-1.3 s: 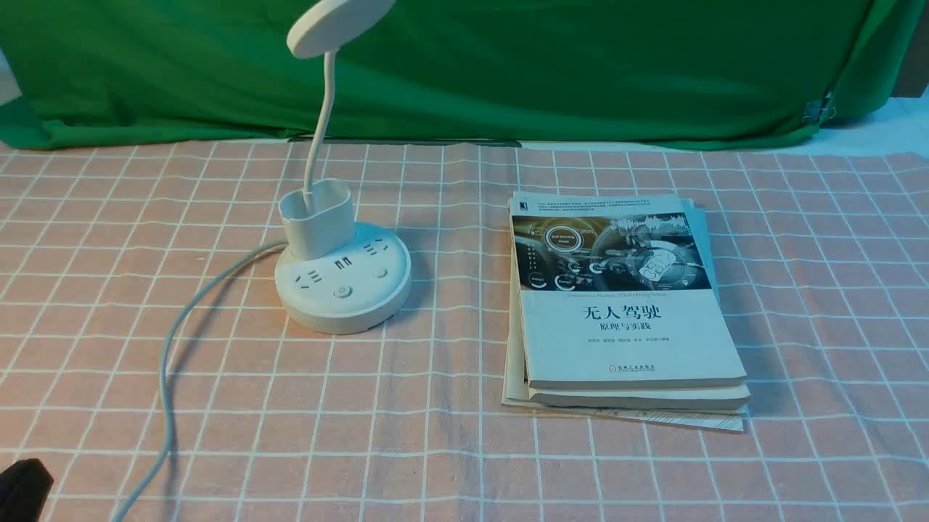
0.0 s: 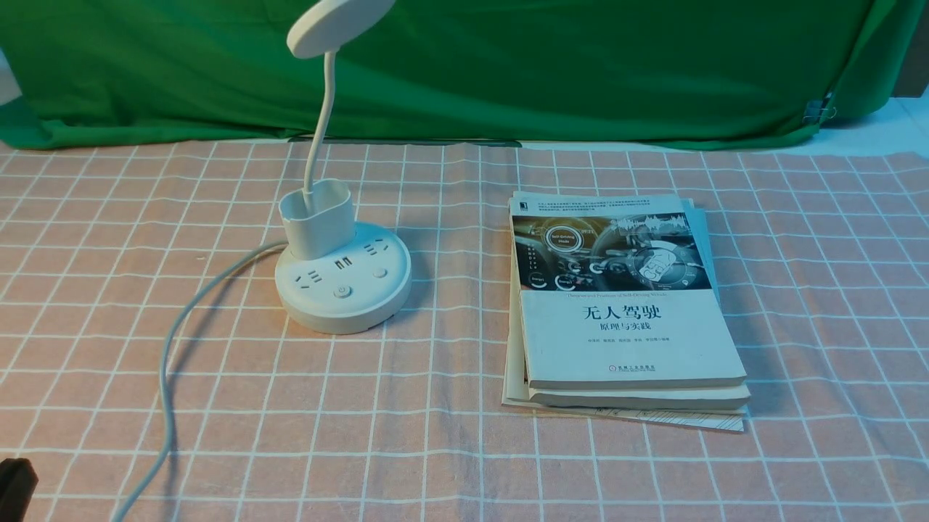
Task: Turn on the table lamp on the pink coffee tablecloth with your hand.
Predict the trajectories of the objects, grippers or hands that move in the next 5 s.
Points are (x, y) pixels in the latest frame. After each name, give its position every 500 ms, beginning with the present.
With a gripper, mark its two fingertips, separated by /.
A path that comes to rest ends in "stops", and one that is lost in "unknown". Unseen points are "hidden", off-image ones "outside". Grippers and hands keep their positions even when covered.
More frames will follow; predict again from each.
robot's left gripper: (21, 459)/(22, 459) outside outside (138, 298)/(139, 298) (333, 303)/(333, 303) (388, 240)/(388, 240) (394, 252)/(394, 252) (426, 245)/(426, 245) (383, 312)/(383, 312) (204, 402)/(204, 403) (188, 488)/(188, 489)

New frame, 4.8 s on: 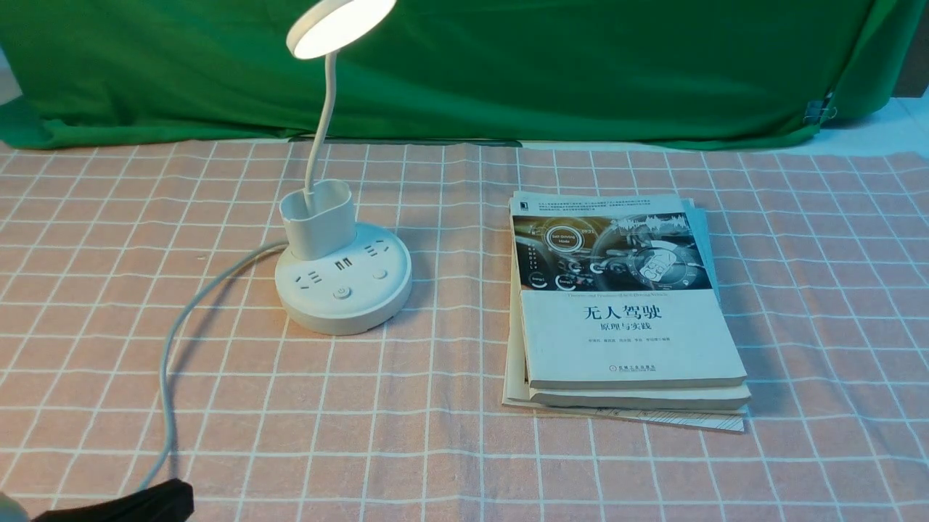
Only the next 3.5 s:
robot's left gripper: (193, 479)/(194, 479) (70, 419)/(70, 419) (27, 469)/(27, 469) stops

